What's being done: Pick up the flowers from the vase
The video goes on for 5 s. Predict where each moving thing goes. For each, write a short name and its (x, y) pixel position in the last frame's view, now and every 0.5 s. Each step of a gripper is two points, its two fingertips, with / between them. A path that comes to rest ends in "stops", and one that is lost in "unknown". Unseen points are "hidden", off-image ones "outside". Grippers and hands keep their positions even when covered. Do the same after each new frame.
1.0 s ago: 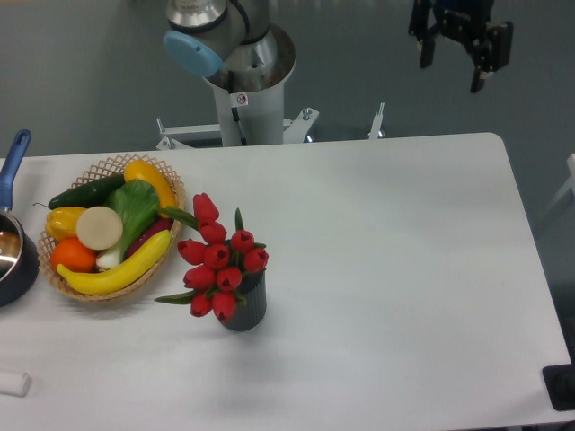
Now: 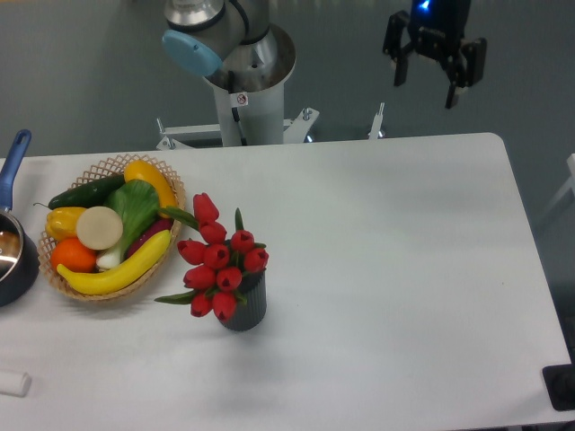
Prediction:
gripper: (447, 105)/(400, 85) (417, 130)/(365, 112) (354, 165)/(306, 139) (315, 195)/(270, 165) (292, 233)/(252, 199) (282, 256)/(240, 221) (267, 268)/(228, 231) (258, 271)/(221, 234) (255, 283)/(217, 244) (243, 283)/(212, 250) (233, 278)/(218, 263)

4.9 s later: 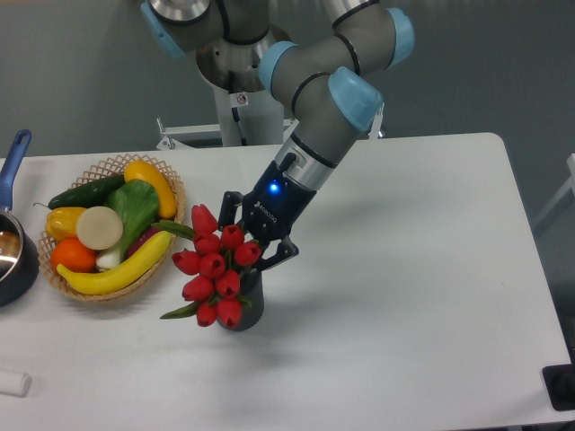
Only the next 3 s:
red tulip bouquet: (214, 266) (212, 263) (213, 248) (215, 231) (242, 211) (318, 187) (394, 169)
gripper: (234, 278)/(218, 262) (234, 276)/(219, 261) (227, 259)/(209, 243) (228, 247)/(207, 231) (231, 231)/(207, 216) (274, 198)/(245, 184) (400, 189)/(370, 181)

